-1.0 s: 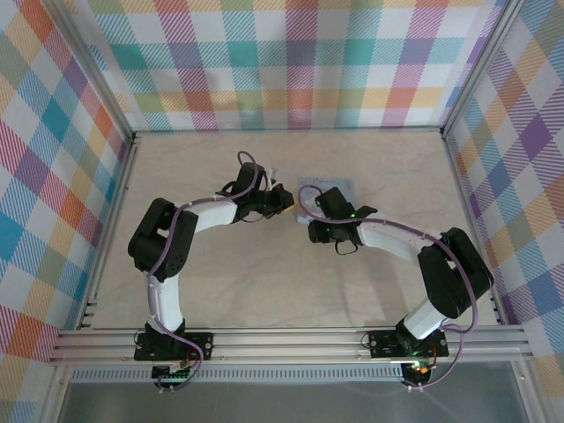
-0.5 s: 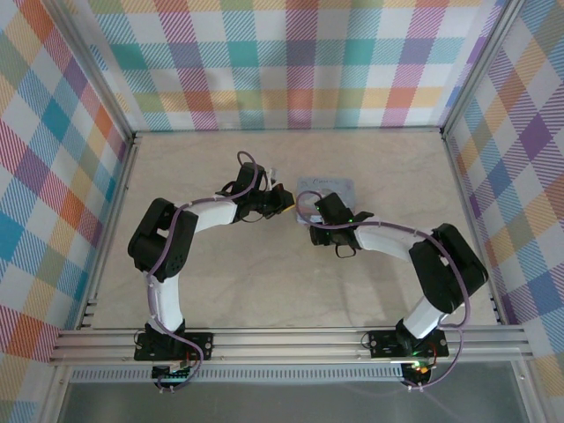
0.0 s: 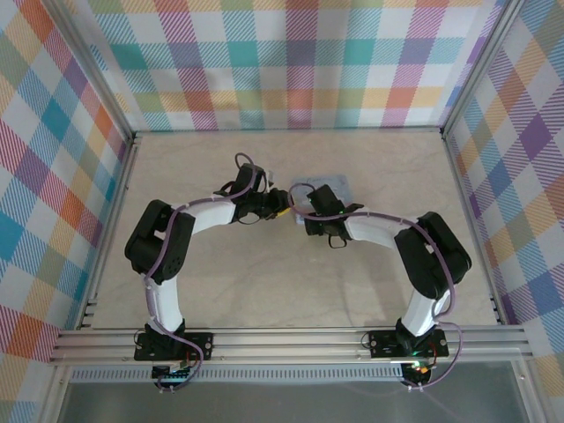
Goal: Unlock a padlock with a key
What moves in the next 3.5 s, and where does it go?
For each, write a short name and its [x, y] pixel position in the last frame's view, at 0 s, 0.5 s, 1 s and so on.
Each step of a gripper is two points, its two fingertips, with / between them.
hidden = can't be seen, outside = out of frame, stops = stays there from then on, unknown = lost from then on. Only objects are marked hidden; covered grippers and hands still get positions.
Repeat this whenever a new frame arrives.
robot's left gripper: [290, 207]/[295, 204] [284, 211]/[291, 207] [280, 210]/[287, 206] [276, 207]/[286, 202] [254, 201]/[271, 194] [218, 194]/[247, 188] [170, 207]/[201, 204] [174, 211]/[204, 209]
robot's right gripper: [311, 220]/[326, 217] [310, 223]/[324, 220] [305, 236]/[317, 233] [297, 254]/[311, 250] [299, 230]/[321, 225] [338, 197]/[371, 198] [386, 210]/[418, 215] [377, 208]/[408, 210]

